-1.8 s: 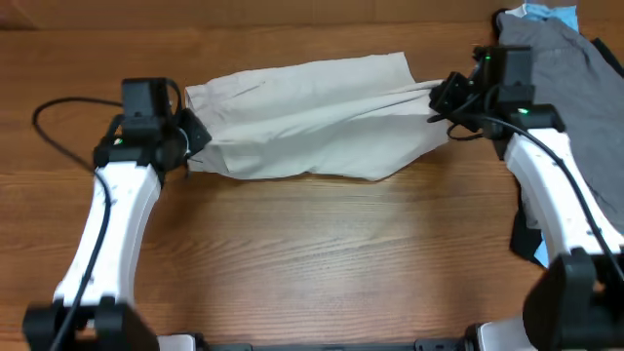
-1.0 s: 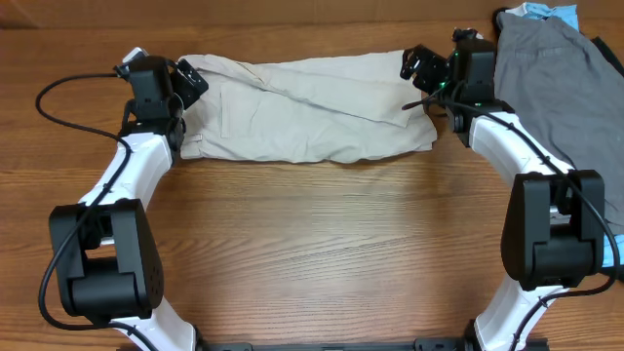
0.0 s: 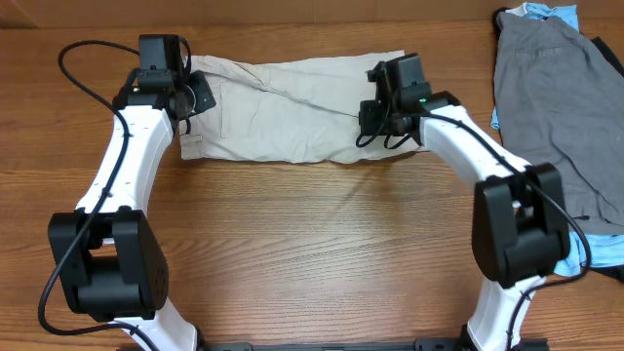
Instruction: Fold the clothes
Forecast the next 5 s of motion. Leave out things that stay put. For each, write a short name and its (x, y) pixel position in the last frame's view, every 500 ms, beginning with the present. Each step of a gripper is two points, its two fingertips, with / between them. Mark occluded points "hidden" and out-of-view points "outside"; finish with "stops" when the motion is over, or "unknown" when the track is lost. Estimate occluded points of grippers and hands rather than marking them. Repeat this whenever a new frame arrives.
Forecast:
robot's right gripper: (361, 122)/(364, 122) (360, 126)/(363, 125) (370, 60)/(375, 60) (365, 70)/(391, 72) (369, 101)/(394, 104) (404, 100)/(423, 106) (402, 99)/(418, 105) (403, 104)/(408, 106) (404, 80)/(404, 80) (402, 41)/(403, 41) (390, 52)/(428, 66)

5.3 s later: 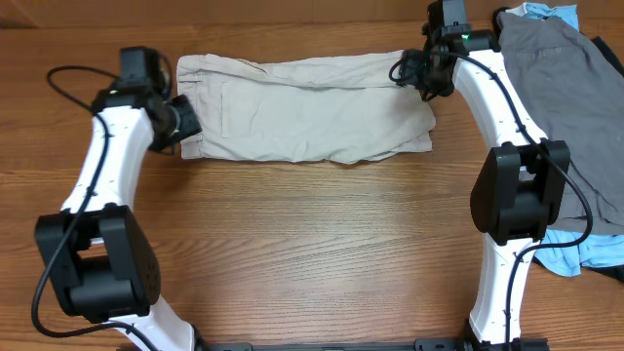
beige shorts: (303, 109) (303, 109) (303, 109) (303, 109) (303, 109) (282, 122) (258, 123) (259, 120) (284, 118) (307, 114) (309, 117)
robot's left gripper: (175, 134)/(194, 125) (160, 127)/(193, 115) (179, 131)/(212, 124) (185, 119)/(213, 114) (203, 115)/(205, 115) (182, 139)/(183, 138) (154, 110)/(156, 110) (170, 89)/(171, 89) (225, 75)/(227, 74) (307, 71)/(309, 71) (326, 85)/(356, 85)
robot's right gripper: (403, 78)/(423, 83) (410, 90)/(410, 90) (411, 103)/(411, 103) (411, 102)/(411, 102) (411, 102)/(411, 102) (406, 110)/(406, 110) (382, 113)/(382, 113) (362, 123)/(363, 123) (360, 132)/(360, 132) stops

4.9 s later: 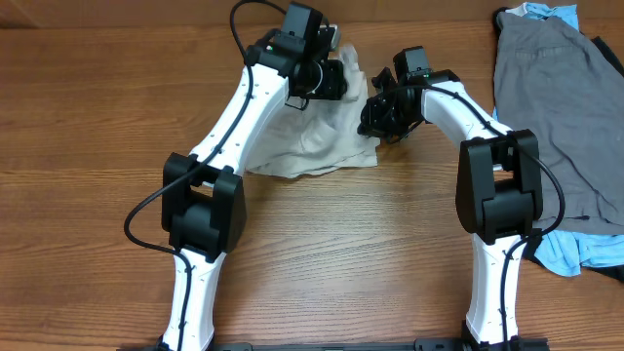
beige shorts: (309, 117) (308, 118) (308, 118) (308, 118) (308, 118) (254, 112) (201, 106) (158, 101) (158, 101) (149, 98) (139, 94)
robot's left gripper: (330, 85)/(347, 85) (314, 90)/(354, 86) (302, 127)/(344, 130) (284, 104)/(315, 110) (267, 112)/(302, 121) (150, 128)/(174, 96) (123, 117)/(142, 82) (122, 112)/(161, 94) (176, 139)/(176, 139) (148, 153)/(149, 153) (97, 131)/(99, 130)
robot's right gripper: (360, 132)/(360, 132) (395, 91)/(409, 101) (423, 78)/(448, 92) (425, 78)/(450, 93) (426, 79)/(451, 93) (426, 79)/(452, 93) (420, 81)/(447, 95) (416, 83)/(443, 97) stops

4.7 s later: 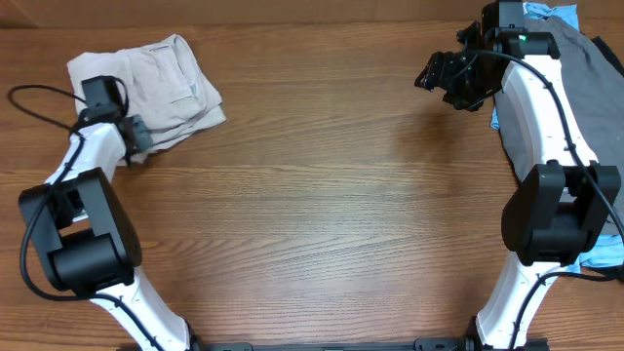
beige shorts: (143, 96) (137, 94) (137, 94) (135, 91) (133, 87) (133, 87) (132, 86) (131, 81) (130, 76) stops
robot's left gripper: (124, 144)/(126, 143) (90, 123)/(91, 122) (111, 148)/(112, 148) (111, 136)/(111, 136) (111, 144)/(117, 142) (133, 120)/(157, 115) (126, 109)/(154, 105) (128, 97)/(156, 94) (117, 95)/(155, 93) (98, 94)/(146, 90) (73, 62)/(131, 55)
robot's right gripper: (416, 84)/(443, 98) (416, 84)/(443, 98) (416, 83)/(443, 97) (416, 83)/(443, 97) (416, 84)/(444, 98) (415, 83)/(444, 97) (415, 82)/(445, 97) (415, 82)/(445, 97) (415, 81)/(445, 96) (420, 53)/(460, 68) (406, 46)/(453, 57)

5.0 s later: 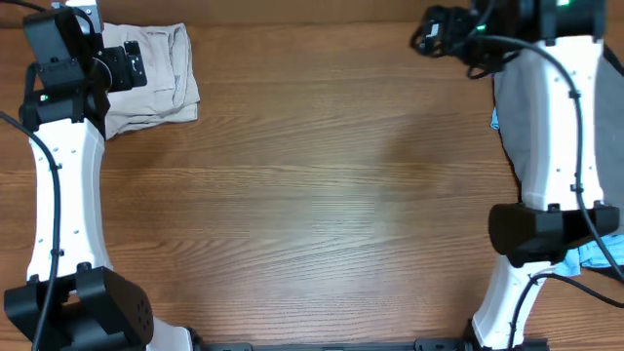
robot's left gripper: (73, 62)/(131, 55) (73, 63)/(131, 56) (73, 63)/(131, 56) (73, 63)/(131, 56) (73, 63)/(131, 56) (73, 63)/(131, 56) (73, 63)/(131, 56) (73, 63)/(131, 56) (73, 63)/(131, 56) (78, 74)/(147, 67) (132, 157)/(188, 150)
robot's right gripper: (406, 46)/(453, 57) (372, 66)/(419, 71) (361, 30)/(412, 19) (404, 75)/(458, 62) (442, 165)/(496, 150) (445, 192)/(494, 189) (444, 199)/(492, 195) stops

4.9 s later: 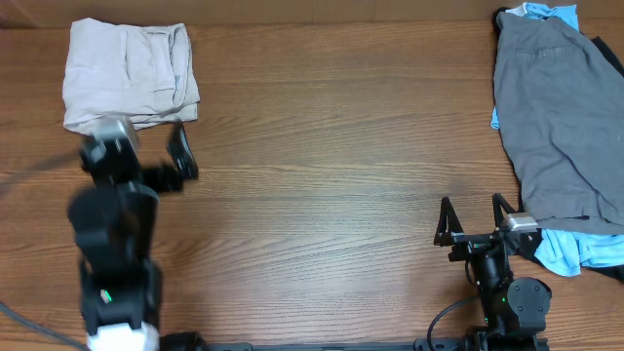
robot's left gripper: (122, 135)/(180, 126) (148, 197)/(201, 194) (153, 210)/(204, 204) stops

